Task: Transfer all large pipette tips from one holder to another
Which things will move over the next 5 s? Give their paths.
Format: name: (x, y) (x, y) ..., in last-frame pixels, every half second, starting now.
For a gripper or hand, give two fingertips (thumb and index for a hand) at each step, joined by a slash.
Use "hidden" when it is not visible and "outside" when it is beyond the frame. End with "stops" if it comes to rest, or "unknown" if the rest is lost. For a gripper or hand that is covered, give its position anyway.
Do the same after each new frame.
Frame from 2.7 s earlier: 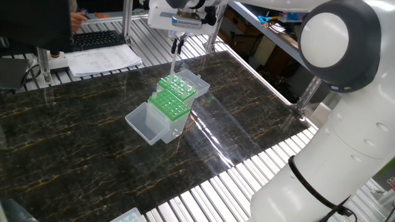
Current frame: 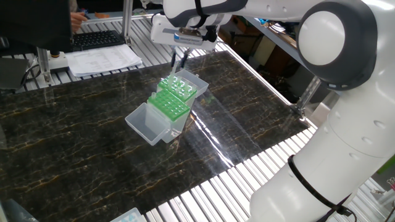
large clear pipette tip: (173, 76) (170, 87) stops
gripper: (177, 67)/(176, 67) (177, 67)/(176, 67) (185, 68)/(167, 66) (183, 73)/(159, 69) (176, 81)/(152, 75) (173, 85)/(148, 79) (168, 91)/(144, 84) (167, 94)/(143, 87) (166, 96)/(142, 89) (165, 98)/(141, 92) (164, 100)/(140, 94)

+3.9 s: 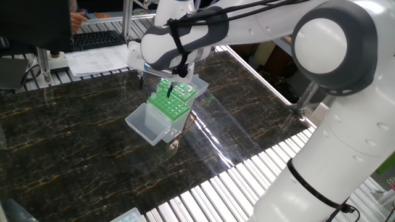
large clear pipette tip: (152, 108) (152, 108) (152, 108) (152, 108) (152, 108) (152, 108) (152, 108) (153, 106) (153, 104) (155, 97) (157, 89)
gripper: (166, 96)/(142, 89) (165, 98)/(141, 92) (164, 100)/(140, 94) (165, 100)/(141, 94) (165, 100)/(141, 94) (165, 100)/(141, 94) (165, 100)/(141, 94) (154, 97)/(152, 97) (155, 92)/(153, 92) (156, 85)/(155, 85) (160, 77)/(159, 77)

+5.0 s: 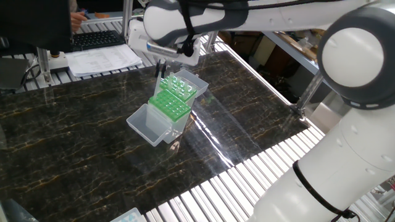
large clear pipette tip: (157, 89) (160, 81) (162, 77) (162, 72) (162, 67) (162, 65) (163, 63) (164, 61) (164, 61) stops
gripper: (160, 77)/(159, 77) (164, 70)/(162, 69) (167, 64)/(165, 63) (166, 56)/(165, 56) (166, 52)/(164, 51) (166, 50)/(164, 50) (167, 47)/(165, 47) (167, 47)/(165, 47) (168, 47)/(166, 47) (168, 49)/(166, 49) (169, 52)/(167, 51)

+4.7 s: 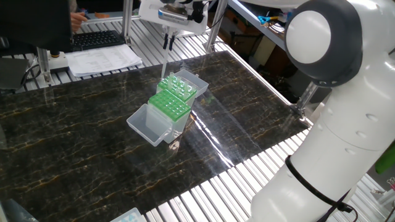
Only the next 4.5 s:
large clear pipette tip: (165, 63) (165, 65) (165, 67) (165, 69) (164, 78) (161, 94) stops
human hand: (85, 14)/(87, 19) (85, 14)/(87, 19) (85, 14)/(87, 19) (85, 14)/(87, 19) (85, 14)/(87, 19) (84, 14)/(87, 19) (84, 14)/(88, 19) (86, 17)/(90, 22) (88, 19)/(92, 26) (90, 20)/(93, 28)
gripper: (168, 49)/(166, 49) (169, 52)/(167, 52) (170, 55)/(168, 54) (171, 56)/(169, 56) (171, 56)/(169, 56) (171, 56)/(169, 56) (182, 59)/(158, 54) (182, 60)/(157, 57) (182, 60)/(158, 60) (182, 59)/(159, 62)

